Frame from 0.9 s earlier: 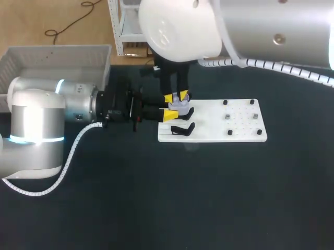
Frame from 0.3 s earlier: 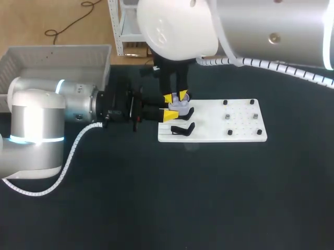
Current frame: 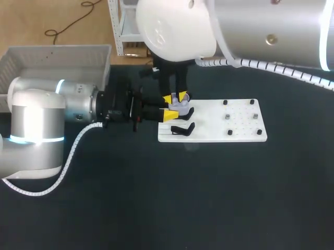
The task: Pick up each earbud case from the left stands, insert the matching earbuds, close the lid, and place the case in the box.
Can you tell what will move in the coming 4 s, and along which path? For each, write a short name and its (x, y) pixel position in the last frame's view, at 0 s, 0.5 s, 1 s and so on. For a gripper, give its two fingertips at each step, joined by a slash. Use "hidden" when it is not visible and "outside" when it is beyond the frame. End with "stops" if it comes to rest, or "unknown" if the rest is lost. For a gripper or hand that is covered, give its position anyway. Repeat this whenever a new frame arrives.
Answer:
lavender earbud case: (179, 104) (179, 104) (179, 104) (179, 104) (179, 105) (179, 106) (174, 102) (147, 83) (102, 65)
robot's left gripper: (178, 106)/(178, 112) (178, 106)/(177, 112) (178, 106)/(177, 112) (178, 106)/(177, 112) (178, 106)/(177, 112) (178, 106)/(177, 112) (177, 104)/(177, 111) (149, 84)/(150, 89) (85, 64)/(89, 68)
robot's right gripper: (173, 102)/(179, 101) (162, 96)/(186, 92) (180, 68)/(213, 75) (185, 85)/(217, 94) (185, 92)/(218, 100) (181, 95)/(216, 102) (187, 68)/(222, 76) (197, 81)/(230, 88) (198, 83)/(231, 89)

